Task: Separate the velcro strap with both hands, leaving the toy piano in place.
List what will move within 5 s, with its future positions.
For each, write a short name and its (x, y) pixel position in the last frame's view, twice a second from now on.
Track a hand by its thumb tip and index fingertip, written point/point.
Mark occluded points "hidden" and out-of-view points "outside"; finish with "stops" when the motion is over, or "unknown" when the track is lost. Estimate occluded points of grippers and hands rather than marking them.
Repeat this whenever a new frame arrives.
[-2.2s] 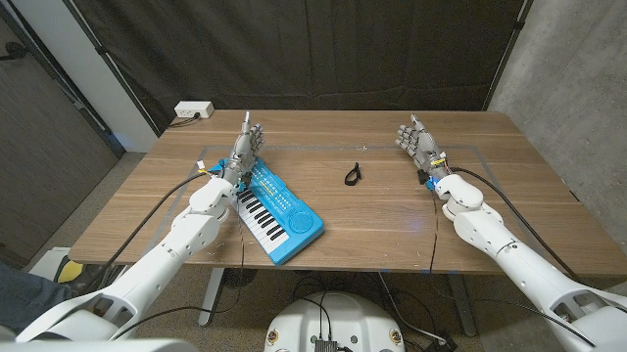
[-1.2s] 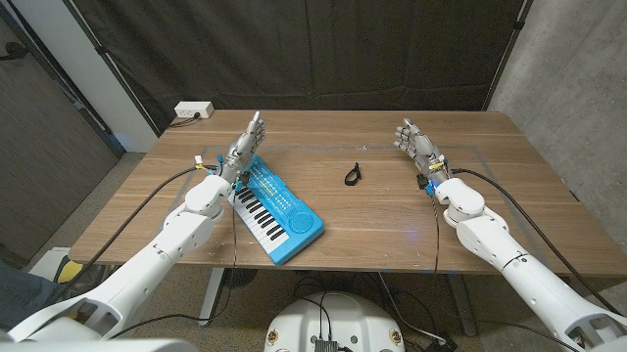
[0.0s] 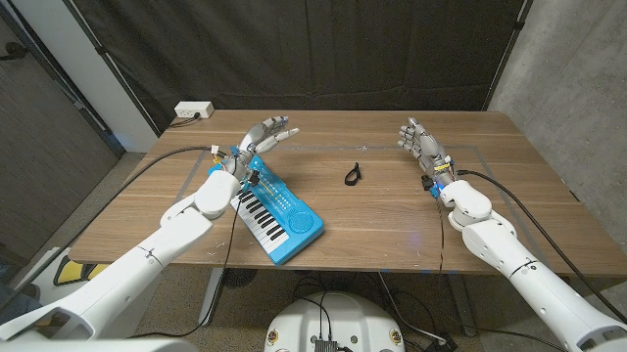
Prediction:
left hand: (297, 130)/(286, 118) (311, 136)/(298, 119) (324, 140)/(311, 118) (328, 146)/(322, 125) (334, 154)/(332, 133) (339, 163)/(340, 142) (342, 170)/(343, 152) (346, 175)/(348, 158) (348, 179)/(350, 163) (349, 180)/(350, 167) (349, 180)/(350, 169)
right hand: (410, 119)/(402, 128) (421, 119)/(410, 128) (433, 118)/(420, 127) (439, 120)/(424, 129) (441, 121)/(426, 130) (443, 122)/(429, 131) (446, 124)/(432, 133) (448, 125)/(434, 135) (450, 127)/(436, 136) stops

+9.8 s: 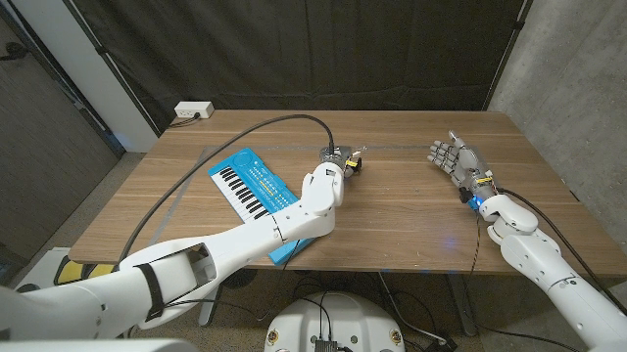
black velcro strap: (357, 167) (358, 157) (358, 141) (364, 130) (377, 126) (388, 124) (396, 122) (399, 120) stops
left hand: (352, 171)/(353, 167) (354, 162)/(353, 158) (354, 148)/(353, 143) (361, 138)/(359, 133) (374, 133)/(374, 128) (384, 131)/(384, 126) (391, 129)/(391, 124) (394, 127)/(393, 122) stops
right hand: (451, 132)/(435, 143) (453, 126)/(438, 136) (446, 117)/(439, 122) (435, 112)/(438, 109) (424, 110)/(435, 97) (415, 111)/(427, 93) (408, 114)/(419, 92) (406, 119)/(416, 96) (404, 123)/(413, 101) (403, 124)/(412, 102) (402, 125)/(409, 104)

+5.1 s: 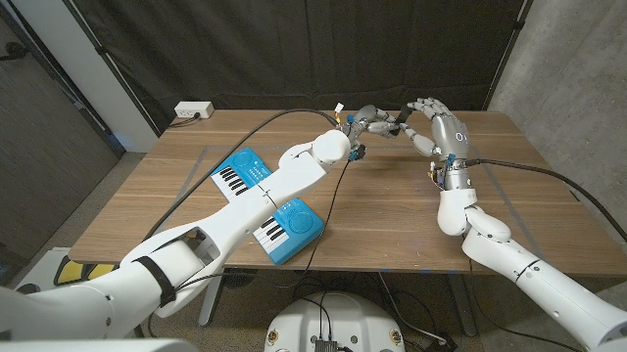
right hand: (402, 125)/(409, 105) (401, 126)/(406, 109) (402, 125)/(406, 109) (403, 125)/(407, 110) (404, 124)/(408, 111) (405, 121)/(408, 113) (406, 118)/(408, 114) (408, 116)/(410, 113) (408, 114)/(410, 112) (410, 112)/(412, 110) (410, 110)/(413, 107)

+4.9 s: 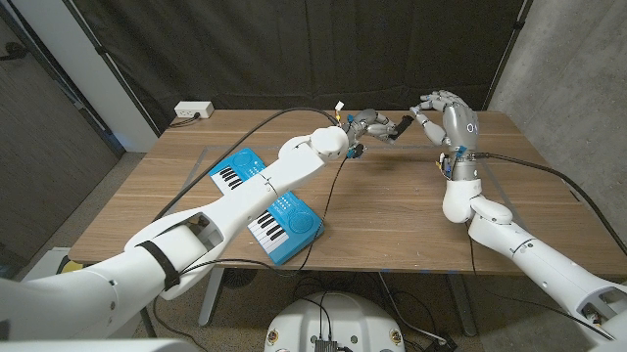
right hand: (411, 109)/(413, 108) (404, 115)/(411, 104) (405, 115)/(412, 106) (406, 115)/(412, 108) (408, 115)/(412, 110) (408, 114)/(412, 110) (408, 113)/(412, 110) (409, 112)/(412, 109) (410, 110)/(413, 108) (414, 107)/(417, 104) (421, 100)/(424, 99)

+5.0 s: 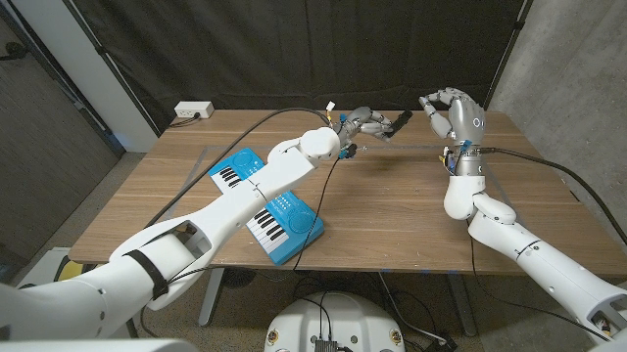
black velcro strap: (399, 123) (398, 122) (396, 122) (396, 121) (397, 120) (398, 119) (398, 117) (399, 117) (400, 115) (401, 113) (412, 113)
left hand: (391, 129)/(391, 124) (390, 128)/(389, 123) (390, 127)/(390, 121) (389, 126)/(389, 120) (389, 126)/(389, 120) (388, 125)/(388, 119) (387, 125)/(387, 119) (386, 125)/(386, 119) (386, 122)/(386, 116) (383, 118)/(386, 113) (376, 119)/(380, 113)
right hand: (421, 100)/(424, 99) (411, 105)/(418, 96) (403, 111)/(411, 101) (404, 112)/(409, 106) (408, 108)/(411, 104) (412, 104)/(415, 101) (413, 103)/(416, 101) (416, 103)/(417, 101) (420, 105)/(420, 101) (423, 107)/(424, 103) (426, 108)/(427, 103)

